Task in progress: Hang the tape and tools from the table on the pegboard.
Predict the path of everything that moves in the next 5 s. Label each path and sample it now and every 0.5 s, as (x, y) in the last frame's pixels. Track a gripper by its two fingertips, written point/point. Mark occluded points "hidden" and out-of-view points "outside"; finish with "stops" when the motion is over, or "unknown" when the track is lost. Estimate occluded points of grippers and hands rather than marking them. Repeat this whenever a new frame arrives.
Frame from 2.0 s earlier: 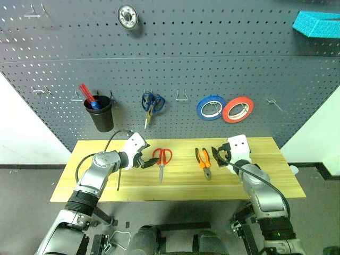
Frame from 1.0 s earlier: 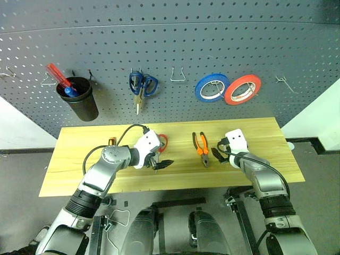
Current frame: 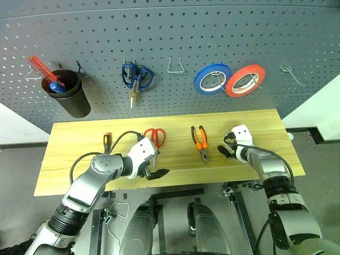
white tape roll: hidden hidden hidden (293, 134) (297, 115) (302, 96) (300, 84) (297, 82) (290, 80) (288, 79) (290, 75)
left gripper: (160, 152)/(170, 170) (164, 144)/(174, 162) (168, 135)/(179, 153) (174, 120)/(185, 139) (177, 112)/(188, 132) (179, 104)/(192, 125) (182, 98)/(195, 120) (183, 95)/(196, 117) (172, 105)/(185, 125) (133, 139)/(144, 156) (134, 140)/(146, 156)
right gripper: (217, 146)/(232, 135) (233, 144)/(244, 137) (248, 143)/(256, 139) (275, 134)/(279, 133) (279, 115)/(285, 115) (284, 96)/(290, 96) (283, 84)/(289, 84) (280, 84)/(290, 84) (268, 97)/(292, 96) (238, 137)/(260, 133) (191, 125)/(214, 123)

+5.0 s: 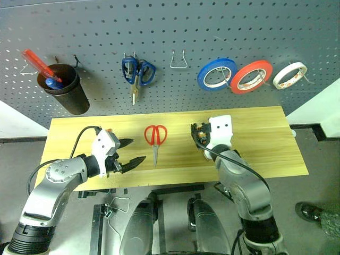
white tape roll: (290, 75) (289, 71) (292, 68) (294, 64) stops
orange and black pliers: (202, 141) (202, 138) (202, 137) (202, 135) (202, 135) (202, 134) (202, 132) (201, 119) (200, 93) (196, 51) (184, 25)
red-handled scissors: (156, 140) (153, 138) (153, 137) (152, 135) stops
black and orange screwdriver: (108, 151) (105, 150) (104, 148) (103, 146) stops
left gripper: (134, 140)/(146, 156) (136, 142)/(149, 158) (137, 143)/(150, 159) (138, 144)/(151, 160) (138, 143)/(151, 159) (138, 142)/(151, 159) (138, 141)/(152, 158) (138, 136)/(153, 152) (139, 125)/(154, 142) (138, 113)/(154, 130) (125, 103)/(145, 117)
right gripper: (191, 125)/(214, 123) (192, 126)/(215, 124) (191, 129)/(216, 126) (190, 133)/(217, 127) (192, 132)/(218, 126) (194, 134)/(217, 129) (197, 135)/(212, 131) (198, 128)/(209, 123) (194, 109)/(210, 98) (184, 71)/(206, 57) (170, 35)/(194, 26)

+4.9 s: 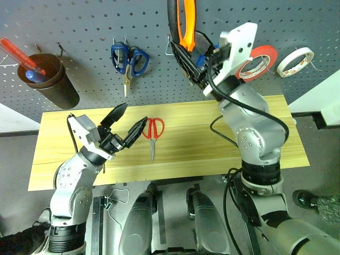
orange and black pliers: (183, 29) (185, 8) (170, 3) (167, 6) (172, 11) (175, 18) (177, 32) (178, 33) stops
left gripper: (127, 103)/(147, 117) (114, 104)/(135, 117) (111, 104)/(133, 115) (110, 102)/(132, 114) (111, 101)/(134, 113) (112, 101)/(134, 113) (112, 100)/(135, 112) (125, 113)/(144, 128) (124, 118)/(143, 133) (124, 125)/(144, 132) (130, 134)/(150, 137)
right gripper: (171, 41)/(194, 31) (167, 11)/(194, 6) (152, 1)/(179, 0) (149, 5)/(176, 0) (157, 11)/(182, 3) (161, 21)/(185, 13) (157, 24)/(189, 14) (162, 30)/(193, 18) (179, 64)/(207, 47) (194, 134)/(211, 110) (190, 132)/(208, 110)

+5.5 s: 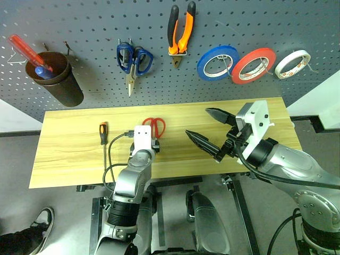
white tape roll: (293, 64) (293, 64) (293, 64) (293, 64) (293, 64) (294, 64) (299, 66) (302, 67) (301, 67) stops
orange and black pliers: (181, 34) (181, 34) (182, 34) (182, 34) (182, 34) (182, 34) (188, 33) stops
red-handled scissors: (154, 133) (154, 133) (154, 133) (154, 133) (153, 132) (152, 130) (159, 124) (168, 116) (157, 96) (136, 78) (133, 77)
left gripper: (135, 142)/(157, 142) (142, 143)/(165, 143) (144, 144)/(165, 143) (145, 144)/(164, 143) (152, 143)/(155, 143) (150, 141)/(153, 141) (155, 134)/(158, 135) (160, 125)/(164, 126) (150, 106)/(153, 107) (130, 89)/(135, 90) (128, 89)/(132, 89)
right gripper: (185, 130)/(205, 109) (185, 131)/(205, 110) (191, 148)/(208, 128) (191, 151)/(209, 131) (191, 148)/(210, 128) (192, 144)/(211, 123) (192, 147)/(210, 123) (199, 141)/(219, 114) (204, 137)/(224, 110) stops

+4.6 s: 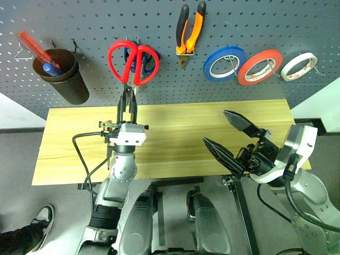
red-handled scissors: (132, 75) (134, 78) (139, 73) (147, 82) (141, 70) (137, 68) (141, 67) (138, 67) stops
black and orange screwdriver: (108, 142) (109, 141) (109, 141) (109, 141) (109, 141) (109, 141) (109, 141) (108, 142) (107, 143) (115, 147) (116, 147)
left gripper: (126, 86)/(131, 87) (128, 89)/(132, 90) (133, 84)/(138, 84) (140, 91)/(145, 92) (135, 79)/(141, 79) (132, 78)/(137, 79) (123, 93)/(142, 96) (91, 142)/(113, 143) (75, 129)/(99, 127) (93, 139)/(117, 136) (89, 118)/(120, 117)
right gripper: (203, 138)/(223, 110) (202, 138)/(223, 111) (202, 138)/(223, 112) (201, 140)/(222, 114) (200, 142)/(221, 116) (201, 142)/(222, 117) (201, 142)/(221, 117) (188, 163)/(203, 136) (179, 161)/(194, 139) (177, 165)/(191, 143) (181, 172)/(194, 150)

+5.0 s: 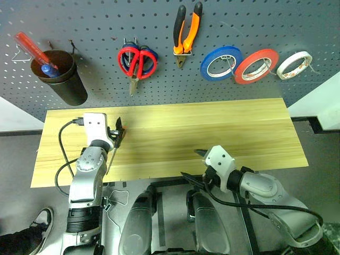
black and orange screwdriver: (116, 147) (116, 147) (117, 147) (119, 146) (127, 132) (132, 106) (110, 59) (76, 8) (58, 11) (35, 24) (32, 28)
left gripper: (89, 118)/(120, 117) (103, 131)/(128, 132) (109, 135)/(129, 137) (117, 136)/(127, 138) (127, 121)/(136, 124) (130, 95)/(142, 99) (102, 45)/(121, 49) (59, 0)/(89, 0) (44, 0)/(69, 0) (20, 6)/(43, 4) (15, 8)/(39, 5)
right gripper: (181, 172)/(194, 150) (182, 172)/(195, 150) (183, 158)/(199, 135) (182, 157)/(198, 133) (179, 162)/(193, 137) (177, 161)/(191, 131) (183, 143)/(197, 113) (183, 142)/(197, 110) (184, 145)/(198, 115) (187, 149)/(201, 120) (190, 151)/(202, 123)

